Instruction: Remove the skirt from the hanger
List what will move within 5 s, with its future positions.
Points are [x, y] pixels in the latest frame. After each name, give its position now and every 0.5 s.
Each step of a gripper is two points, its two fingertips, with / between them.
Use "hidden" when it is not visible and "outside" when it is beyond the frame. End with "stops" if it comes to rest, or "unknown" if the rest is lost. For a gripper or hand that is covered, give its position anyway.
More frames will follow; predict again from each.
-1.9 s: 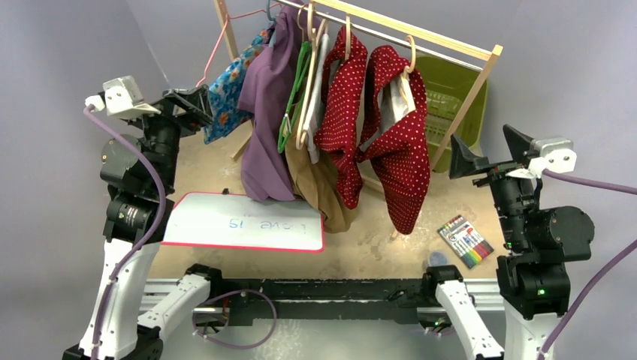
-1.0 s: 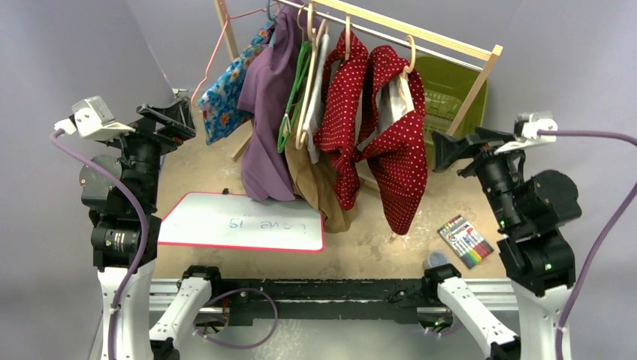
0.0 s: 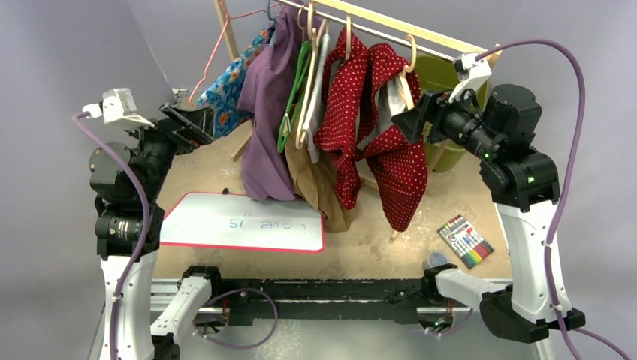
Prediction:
red polka-dot skirt: [395, 137] [396, 135] [391, 126] [387, 106] [388, 92] [391, 124] [400, 157] [403, 164] [403, 164] [403, 165] [398, 161]
beige plastic hanger: [404, 79] [400, 76] [396, 73] [394, 69] [396, 69] [398, 96] [400, 117] [402, 122] stops
robot's left gripper: [185, 113]/[214, 105] [192, 114]/[219, 106] [215, 117]/[236, 109] [215, 117]/[236, 109] [215, 115]/[237, 109] [236, 75]/[253, 82] [343, 104]/[362, 117] [390, 116]/[410, 126] [410, 103]/[424, 108] [420, 105]/[424, 107] [416, 104]/[421, 106]
robot's right gripper: [395, 116]/[419, 110] [400, 117]/[408, 116] [393, 110]/[397, 109] [391, 107]/[395, 106] [394, 101]/[398, 99] [399, 131]/[403, 128] [402, 153]/[406, 151] [405, 156]/[409, 154] [406, 158]/[410, 156] [405, 161]/[412, 157] [403, 201]/[427, 193]

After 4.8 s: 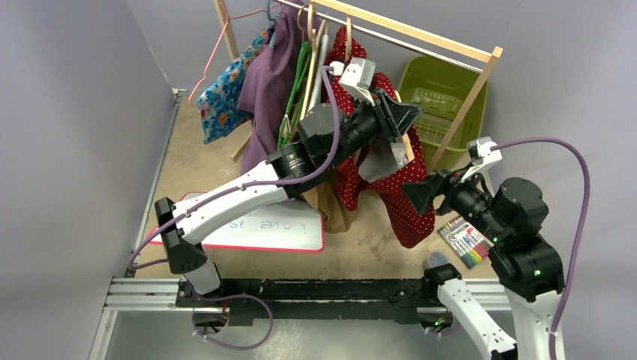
red polka-dot skirt: [398, 162] [399, 160] [400, 157] [401, 154] [405, 157] [417, 164] [429, 175] [430, 178] [436, 179] [434, 177] [437, 184]
beige plastic hanger: [400, 125] [399, 122] [398, 119] [393, 111] [391, 111] [390, 124] [389, 146] [389, 162] [398, 191] [376, 192] [365, 186]
robot's left gripper: [417, 105]/[422, 107] [414, 99]/[419, 100] [409, 94]/[413, 94] [398, 79]/[402, 79] [398, 81]/[402, 81] [381, 73]/[384, 72] [359, 66]/[361, 66] [369, 78]/[370, 77] [400, 118]/[401, 118] [379, 126]/[381, 127] [366, 126]/[368, 127]
robot's right gripper: [403, 183]/[426, 175] [407, 227]/[430, 219] [411, 224]/[429, 220] [418, 214]/[427, 212] [431, 206]/[435, 205] [465, 208]/[465, 208] [507, 225]/[507, 225] [484, 196]/[484, 196] [462, 143]/[462, 143] [470, 140]/[470, 140] [489, 158]/[489, 158]

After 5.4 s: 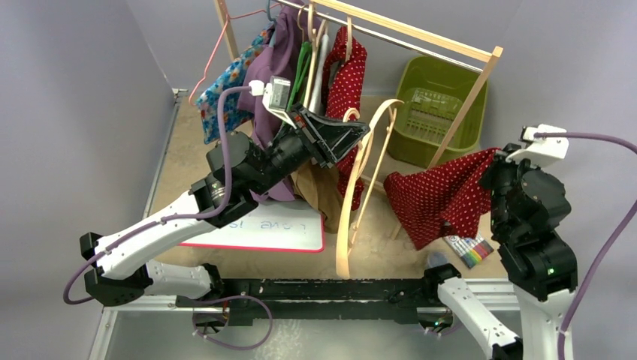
red polka-dot skirt: [443, 197] [454, 178] [477, 141] [484, 90] [453, 76] [447, 86] [439, 98] [430, 111] stops
robot's left gripper: [366, 123]/[368, 125] [365, 124]/[367, 125] [365, 125]/[366, 125] [359, 124]/[360, 124] [355, 124]/[356, 125] [355, 124]/[356, 125] [359, 127]/[360, 128] [358, 125]/[359, 125] [360, 120]/[361, 120] [354, 112]/[355, 112] [354, 115]/[355, 115]
robot's right gripper: [497, 148]/[497, 148] [493, 99]/[493, 99] [537, 62]/[538, 62] outside [493, 11]/[493, 12] [517, 8]/[517, 8] [446, 63]/[446, 63] [467, 85]/[491, 97] [477, 132]/[505, 148] [417, 181]/[445, 176] [392, 201]/[405, 183]

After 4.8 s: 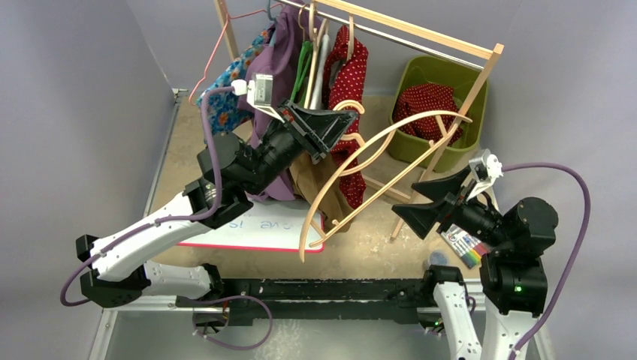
beige plastic hanger: [370, 169] [358, 173] [357, 169] [369, 165] [374, 166] [375, 163] [374, 164] [372, 163] [372, 163] [371, 166] [360, 145]
robot's left gripper: [354, 111]/[355, 111] [338, 115]/[339, 115] [335, 110]/[336, 110] [348, 108]/[349, 109] [357, 110]/[358, 111] [354, 117]/[358, 118] [334, 126]/[350, 130] [280, 147]/[301, 157] [322, 200]/[338, 207] [333, 206]/[336, 206] [320, 187]/[322, 188]
robot's right gripper: [395, 201]/[413, 182] [391, 187]/[402, 176] [394, 169]/[402, 165] [403, 152]/[408, 154] [403, 154]/[404, 155] [403, 152]/[403, 152] [403, 154]/[403, 154] [403, 154]/[403, 154] [403, 154]/[403, 154] [403, 157]/[403, 157] [398, 161]/[401, 162]

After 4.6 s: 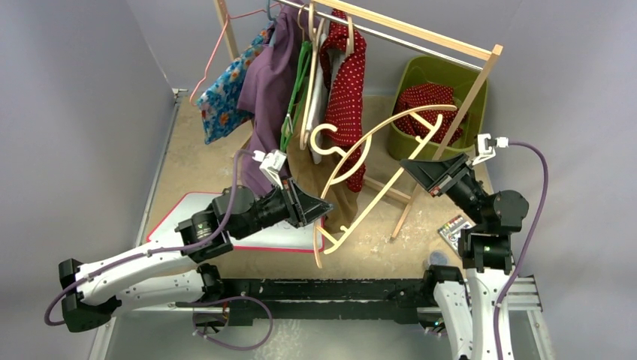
beige plastic hanger: [370, 168] [356, 137] [362, 120] [374, 109] [391, 102] [403, 98] [414, 95] [424, 99] [430, 106] [432, 113] [430, 115]
robot's left gripper: [331, 203]/[333, 204] [314, 174]/[318, 175] [317, 142]/[322, 144] [332, 129]/[336, 131] [349, 121]/[353, 123] [364, 114]/[368, 116] [370, 111]/[373, 112] [381, 121]/[385, 123] [393, 128]/[397, 130] [397, 139]/[401, 142] [396, 139]/[400, 141]
robot's right gripper: [402, 159]/[402, 159] [397, 163]/[404, 163] [397, 170]/[413, 165] [401, 165]/[421, 158] [405, 162]/[427, 156] [411, 159]/[436, 152] [411, 160]/[437, 154] [415, 165]/[442, 159] [432, 175]/[468, 168] stops

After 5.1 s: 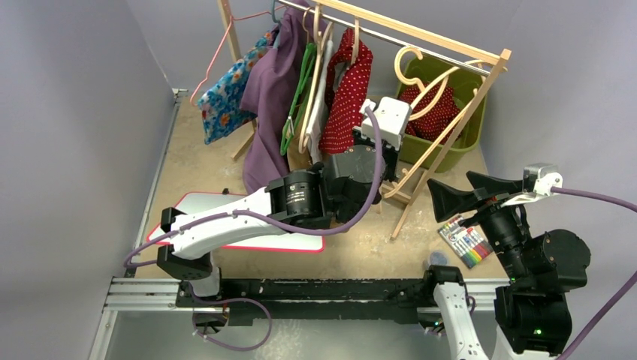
beige plastic hanger: [429, 115] [431, 108] [433, 101] [435, 98] [438, 93] [438, 100] [422, 107] [423, 113] [424, 117] [428, 120] [432, 122]
robot's left gripper: [397, 137]/[402, 139] [399, 127]/[404, 128] [401, 126]/[406, 127] [404, 129]/[409, 130] [407, 121]/[412, 121] [410, 122]/[415, 123] [411, 136]/[422, 139] [393, 129]/[427, 139] [405, 113]/[445, 129] [443, 130]/[465, 144] [459, 147]/[473, 159]
robot's right gripper: [433, 175]/[469, 169] [433, 175]/[469, 169] [434, 176]/[469, 169] [434, 176]/[470, 169] [434, 176]/[470, 169] [434, 177]/[471, 169] [434, 177]/[471, 169] [435, 177]/[471, 170] [445, 182]/[484, 173] stops

